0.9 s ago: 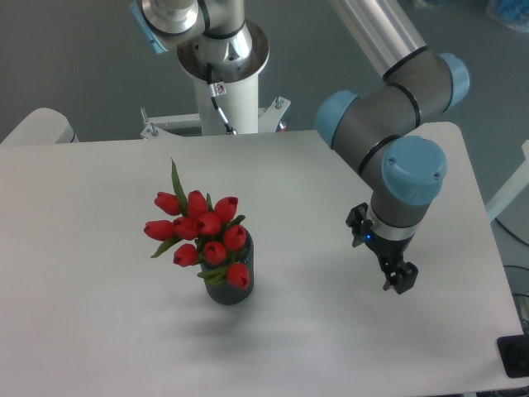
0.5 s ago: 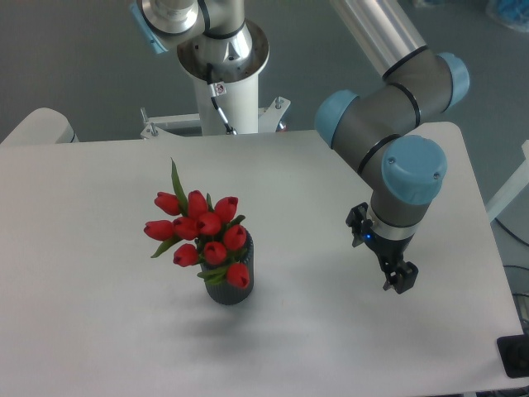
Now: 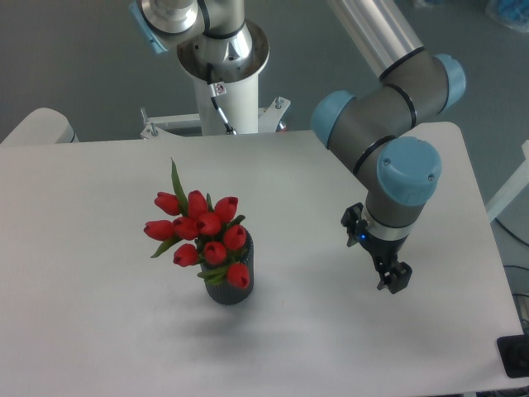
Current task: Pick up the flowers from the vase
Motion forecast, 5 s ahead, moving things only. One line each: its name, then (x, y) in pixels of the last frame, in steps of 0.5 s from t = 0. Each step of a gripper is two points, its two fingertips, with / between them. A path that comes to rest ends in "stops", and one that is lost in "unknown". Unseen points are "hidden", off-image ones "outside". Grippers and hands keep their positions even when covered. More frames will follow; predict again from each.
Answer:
gripper: (383, 284)/(355, 245) (360, 277)/(331, 239) (330, 261)/(299, 224) (302, 243)/(268, 204) (267, 244)/(233, 204) (230, 248)/(201, 205) (229, 250)/(199, 206) (257, 246)/(224, 205) (236, 250)/(206, 209) (237, 257)/(207, 215) (227, 259)/(198, 217)

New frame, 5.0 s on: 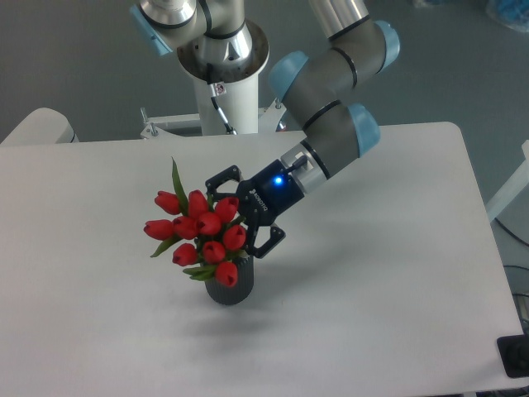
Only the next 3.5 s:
red tulip bouquet: (202, 232) (171, 228) (191, 232) (205, 218) (215, 197) (233, 190) (283, 227) (333, 277)
dark gray ribbed vase: (226, 264) (217, 262) (223, 253) (224, 251) stops
gripper: (227, 259)/(198, 217) (189, 247)/(181, 234) (203, 240)/(203, 240) (211, 224)/(211, 224) (210, 201)/(210, 201) (223, 193)/(223, 193) (282, 223)/(282, 223) (337, 262)/(337, 262)

